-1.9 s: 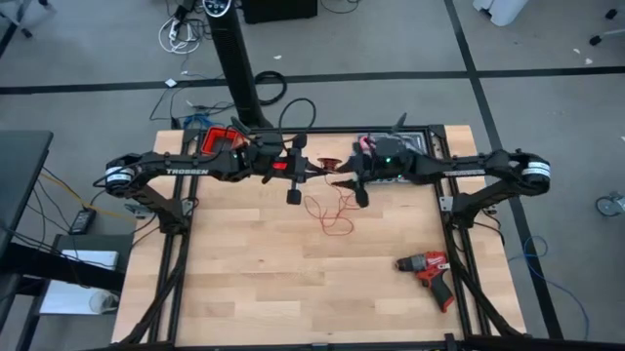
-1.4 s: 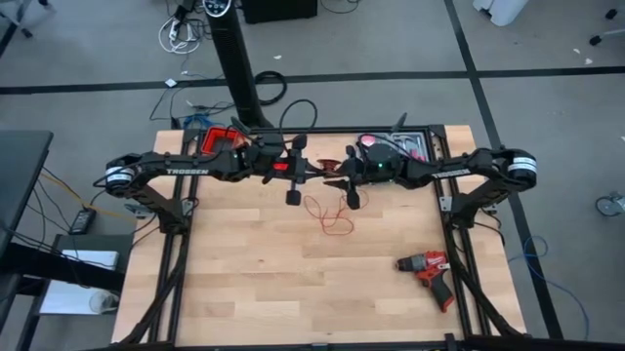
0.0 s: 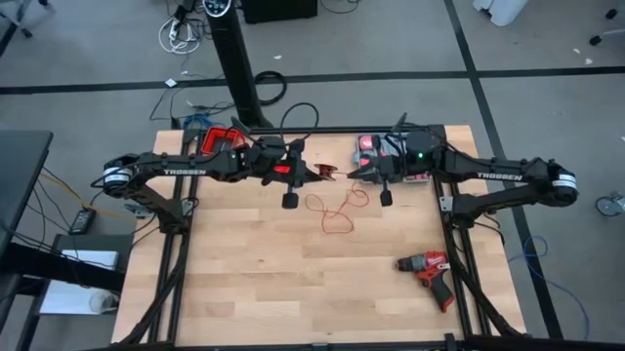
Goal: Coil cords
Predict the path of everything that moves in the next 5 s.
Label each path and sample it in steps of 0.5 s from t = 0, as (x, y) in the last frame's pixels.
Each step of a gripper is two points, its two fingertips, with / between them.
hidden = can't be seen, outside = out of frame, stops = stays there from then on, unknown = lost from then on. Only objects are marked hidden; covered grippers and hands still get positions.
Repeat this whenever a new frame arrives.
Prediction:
red wire spool: (325, 172) (324, 183) (324, 187) (324, 188) (325, 188) (326, 182) (328, 180) stops
robot's left gripper: (321, 178)/(321, 179) (319, 197)/(319, 197) (318, 203)/(318, 203) (321, 200)/(321, 200) (323, 197)/(323, 197) (327, 190)/(327, 190) (328, 187)/(328, 187) stops
robot's right gripper: (348, 177)/(348, 177) (329, 175)/(329, 175) (314, 173)/(314, 171) (314, 179)/(312, 174) (315, 184)/(314, 180) (318, 188)/(317, 185) (321, 186)/(320, 184) (324, 187)/(324, 186) (326, 184)/(326, 183) (327, 186)/(327, 182) (331, 186)/(330, 183)

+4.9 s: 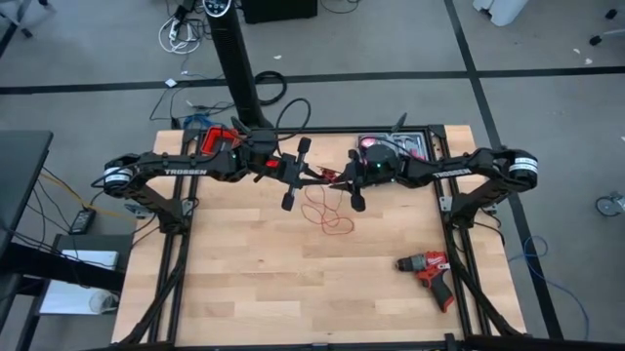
red wire spool: (328, 175) (328, 175) (328, 173) (323, 166) (318, 166) (320, 180) (321, 188) (323, 184) (327, 178) stops
thin red wire: (327, 211) (327, 210) (329, 208) (336, 205) (343, 198) (337, 186) (325, 180) (318, 189) (319, 197) (323, 198) (320, 208)
robot's left gripper: (329, 183)/(329, 183) (329, 183)/(329, 183) (328, 184)/(328, 184) (325, 171)/(325, 171) (316, 178)/(316, 179) (317, 197)/(317, 197) (317, 202)/(317, 202) (322, 199)/(322, 199) (328, 188)/(328, 188) (323, 184)/(323, 184) (321, 185)/(321, 185)
robot's right gripper: (330, 187)/(330, 184) (332, 181)/(332, 179) (338, 185)/(338, 185) (352, 184)/(352, 184) (354, 172)/(354, 172) (337, 161)/(337, 161) (315, 169)/(315, 169) (312, 175)/(312, 175) (315, 182)/(315, 182) (333, 196)/(333, 194) (340, 208)/(338, 205)

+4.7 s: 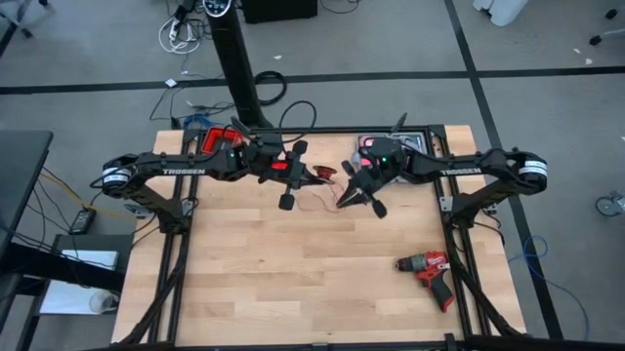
red wire spool: (324, 174) (322, 175) (325, 170) (326, 163) (327, 157) (328, 152) (328, 150) (327, 153) (318, 158) (316, 172) (314, 189)
thin red wire: (323, 198) (317, 214) (314, 212) (315, 207) (315, 202) (317, 200) (320, 200) (325, 198) (339, 202) (341, 199) (340, 195)
robot's left gripper: (322, 184)/(322, 184) (321, 186)/(321, 186) (325, 179)/(325, 179) (329, 168)/(329, 168) (330, 165)/(330, 165) (331, 161)/(331, 161) (331, 159)/(331, 159) (329, 163)/(329, 164) (319, 169)/(319, 169) (317, 181)/(317, 181) (312, 201)/(312, 202)
robot's right gripper: (339, 208)/(337, 205) (335, 194)/(334, 192) (329, 192)/(329, 189) (319, 183)/(320, 177) (318, 182)/(318, 175) (318, 175)/(319, 169) (314, 172)/(315, 168) (323, 181)/(323, 181) (342, 187)/(342, 186) (340, 183)/(340, 183) (331, 176)/(331, 176)

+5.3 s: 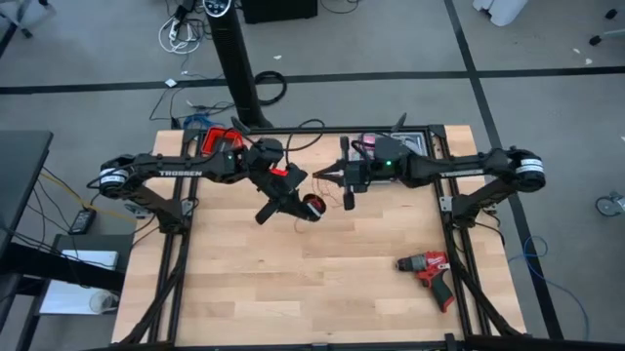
red wire spool: (313, 206) (317, 200) (323, 175) (318, 166) (315, 166) (316, 165) (317, 164) stops
thin red wire: (317, 199) (311, 214) (314, 208) (318, 202) (319, 200) (316, 202) stops
robot's left gripper: (307, 218)/(307, 218) (311, 213)/(311, 214) (322, 182)/(322, 182) (317, 170)/(317, 170) (313, 171)/(313, 171) (314, 170)/(314, 170) (315, 169)/(315, 170) (315, 169)/(315, 169) stops
robot's right gripper: (314, 175)/(314, 175) (309, 190)/(309, 190) (315, 185)/(315, 185) (323, 174)/(323, 174) (330, 178)/(330, 176) (326, 179)/(325, 175) (322, 180)/(322, 172) (322, 179)/(322, 174) (323, 178)/(323, 174) (321, 180)/(321, 175) (316, 180)/(317, 172)

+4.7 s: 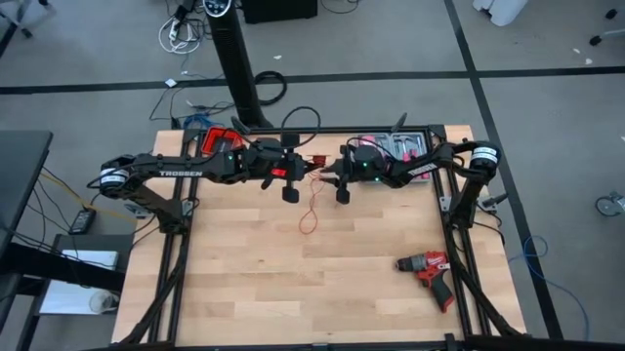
red wire spool: (318, 161) (320, 160) (320, 159) (321, 158) (321, 156) (321, 156) (314, 154) (307, 158) (302, 163) (303, 177) (304, 190)
thin red wire: (312, 202) (311, 202) (311, 202) (311, 202) (311, 202) (311, 202) (318, 196) (325, 181) (330, 170) (330, 175) (329, 181)
robot's left gripper: (318, 167)/(318, 167) (318, 166)/(318, 166) (319, 165)/(319, 166) (319, 164)/(319, 165) (321, 161)/(321, 162) (321, 162)/(321, 162) (314, 162)/(314, 163) (303, 166)/(303, 166) (298, 171)/(298, 172) (300, 176)/(300, 176) (301, 194)/(301, 194)
robot's right gripper: (319, 179)/(320, 173) (314, 180)/(315, 172) (313, 178)/(313, 170) (312, 177)/(313, 169) (311, 177)/(312, 171) (313, 177)/(313, 176) (331, 178)/(331, 177) (339, 174)/(339, 174) (347, 169)/(347, 169) (350, 169)/(350, 169) (333, 167)/(333, 167)

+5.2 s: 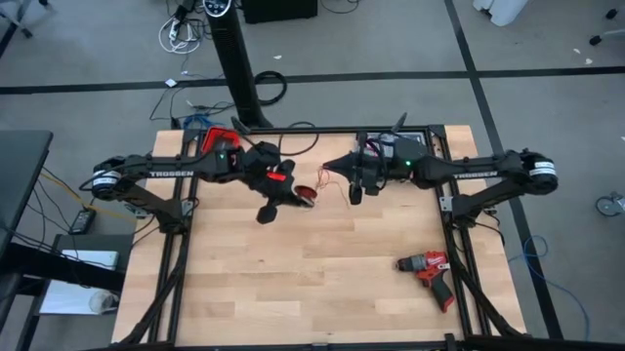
red wire spool: (305, 195) (310, 205) (315, 206) (319, 200) (321, 198) (320, 199) (319, 198) (319, 197) (319, 197) (318, 193) (315, 184)
thin red wire: (329, 183) (315, 185) (309, 195) (308, 205) (311, 209) (315, 210) (315, 210) (315, 210) (314, 210) (319, 209) (325, 208)
robot's left gripper: (301, 205)/(300, 205) (303, 217)/(303, 218) (313, 219)/(313, 220) (319, 210)/(319, 210) (319, 209)/(319, 210) (319, 210)/(319, 211) (319, 210)/(319, 211) (319, 209)/(319, 209) (319, 209)/(319, 210) (317, 205)/(316, 205) (314, 195)/(314, 196)
robot's right gripper: (324, 165)/(324, 165) (307, 160)/(307, 160) (303, 174)/(303, 174) (304, 192)/(304, 191) (313, 193)/(313, 188) (323, 194)/(322, 189) (326, 197)/(324, 190) (318, 201)/(316, 191) (318, 200)/(317, 197) (322, 208)/(322, 207) (342, 200)/(342, 200)

